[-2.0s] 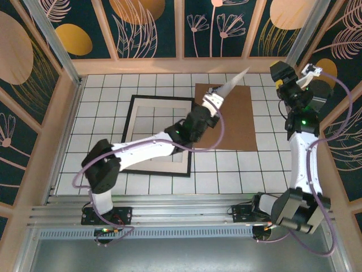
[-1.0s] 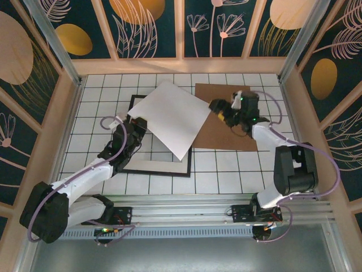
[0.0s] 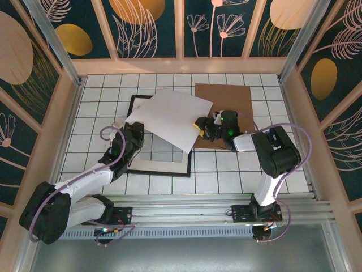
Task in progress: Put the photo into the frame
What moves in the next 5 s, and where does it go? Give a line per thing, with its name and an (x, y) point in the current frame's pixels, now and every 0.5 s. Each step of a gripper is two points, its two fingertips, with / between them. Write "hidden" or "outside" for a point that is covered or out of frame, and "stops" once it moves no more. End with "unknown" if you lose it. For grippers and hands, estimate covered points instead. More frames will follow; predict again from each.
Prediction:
white-backed photo sheet: (170, 116) (174, 119) (172, 118) (162, 111) (144, 110) (143, 127) (151, 133) (154, 132) (156, 132) stops
robot's left gripper: (142, 123)/(142, 123) (143, 134)/(144, 130) (133, 137)/(144, 126) (106, 111)/(122, 99) (80, 107)/(95, 91) (84, 105)/(100, 90) (97, 107)/(113, 94) (104, 107)/(120, 95) (108, 107)/(123, 96) stops
robot's right gripper: (194, 123)/(196, 128) (198, 121)/(198, 121) (203, 122)/(203, 122) (188, 93)/(188, 93) (153, 91)/(153, 91) (167, 125)/(167, 125) (177, 130)/(177, 130) (179, 130)/(179, 130) (180, 131)/(180, 131) (181, 131)/(181, 131) (180, 128)/(184, 132)

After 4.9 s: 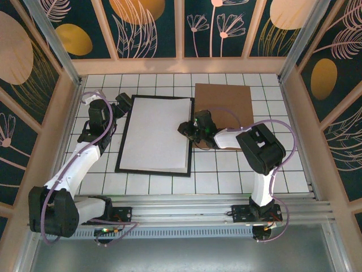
white-backed photo sheet: (157, 133) (157, 134) (157, 134) (156, 134) (155, 133) (151, 133) (150, 133) (150, 133) (149, 133) (148, 133) (147, 133)
black picture frame: (158, 134) (158, 134) (158, 134) (157, 134) (155, 133) (151, 133) (150, 133) (150, 133) (149, 133) (148, 133) (147, 133)
brown backing board: (224, 116) (224, 116) (224, 116) (224, 116) (224, 116) (224, 116) (224, 116) (224, 116) (223, 116) (221, 114) (219, 111)
robot's left gripper: (109, 108)/(124, 96) (116, 110)/(129, 99) (173, 112)/(188, 108) (198, 118)/(212, 116) (196, 117)/(211, 116) (187, 114)/(202, 113) (192, 111)/(208, 112) (194, 111)/(210, 111) (194, 111)/(209, 111) stops
robot's right gripper: (180, 129)/(184, 132) (190, 125)/(196, 129) (235, 109)/(246, 116) (235, 113)/(246, 121) (236, 114)/(247, 122) (240, 115)/(252, 122) (244, 107)/(259, 115) (241, 112)/(255, 119) (243, 112)/(252, 119) (247, 105)/(252, 110) (249, 101)/(250, 107)

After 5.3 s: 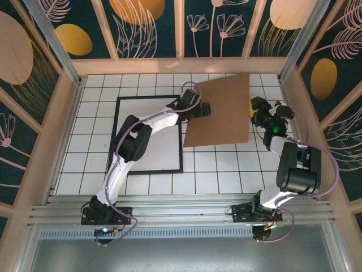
brown backing board: (218, 110) (217, 110) (216, 108) (215, 104) (214, 102) (212, 100) (214, 100) (221, 101) (217, 99) (206, 96) (211, 95)
robot's left gripper: (192, 112)/(207, 110) (192, 112)/(207, 110) (194, 111)/(209, 108) (198, 109)/(213, 105) (199, 108)/(214, 103) (197, 108)/(211, 103) (199, 113)/(213, 109) (198, 112)/(213, 108) (136, 109)/(151, 100) (107, 127)/(120, 115) (112, 131)/(124, 120)
robot's right gripper: (250, 99)/(249, 107) (249, 97)/(247, 106) (244, 93)/(245, 100) (237, 81)/(238, 86) (230, 76)/(233, 81) (219, 74)/(224, 78) (208, 81)/(213, 83) (228, 80)/(228, 81) (237, 84)/(238, 84) (227, 82)/(227, 83) (232, 82)/(232, 82)

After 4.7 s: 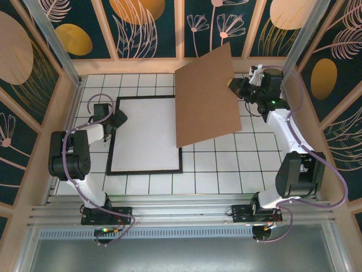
white-backed photo sheet: (146, 133) (154, 134) (167, 134) (180, 133) stops
black picture frame: (146, 133) (154, 134) (167, 134) (180, 133) stops
brown backing board: (205, 97) (215, 93) (201, 108) (187, 122) (184, 126) (183, 126) (183, 127) (184, 128) stops
robot's left gripper: (109, 129)/(122, 117) (120, 133)/(131, 123) (145, 126)/(157, 117) (125, 121)/(137, 110) (126, 122)/(138, 111) (126, 122)/(138, 111) (127, 123)/(139, 112) (128, 124)/(140, 113) stops
robot's right gripper: (228, 83)/(228, 83) (238, 81)/(239, 81) (235, 90)/(235, 91) (207, 108)/(207, 108) (207, 112)/(207, 112) (206, 113)/(206, 113) (206, 115)/(206, 115) (208, 115)/(208, 115) (207, 116)/(207, 116) (206, 116)/(207, 118) (203, 118)/(209, 123)

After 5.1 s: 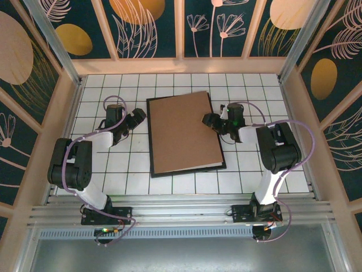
robot's left gripper: (131, 125)/(143, 114) (131, 124)/(143, 114) (131, 124)/(143, 114) (131, 124)/(143, 114) (138, 124)/(150, 115) (142, 120)/(154, 112) (145, 116)/(158, 108) (148, 113)/(160, 105) (149, 110)/(162, 103) stops
robot's right gripper: (202, 120)/(208, 124) (202, 118)/(210, 123) (203, 118)/(213, 122) (206, 116)/(216, 120) (207, 115)/(217, 118) (204, 110)/(214, 112) (201, 109)/(211, 111) (202, 112)/(210, 113) (205, 111)/(216, 113) (205, 103)/(216, 105) (203, 105)/(213, 107)

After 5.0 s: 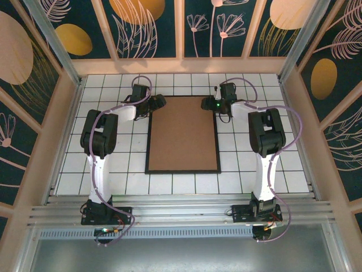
black picture frame: (182, 133) (180, 135) (179, 137) (179, 137) (179, 137) (179, 137) (179, 136) (183, 136) (188, 137) (188, 125) (187, 118)
brown backing board: (182, 133) (180, 134) (179, 136) (179, 136) (179, 136) (179, 136) (179, 136) (183, 136) (188, 137) (188, 124) (187, 118)
robot's left gripper: (149, 108)/(163, 102) (150, 108)/(163, 101) (148, 99)/(162, 93) (130, 113)/(145, 105) (130, 152)/(146, 143) (132, 171)/(148, 163) (136, 176)/(152, 168) (140, 169)/(156, 162) (141, 157)/(156, 148) (140, 124)/(154, 117) (136, 104)/(150, 97)
robot's right gripper: (203, 105)/(214, 107) (202, 105)/(212, 107) (206, 109)/(216, 112) (209, 88)/(222, 91) (201, 91)/(213, 93) (200, 91)/(212, 93) (199, 95)/(210, 96) (207, 101)/(217, 102) (224, 111)/(234, 116) (227, 117)/(238, 123) (226, 121)/(237, 126)

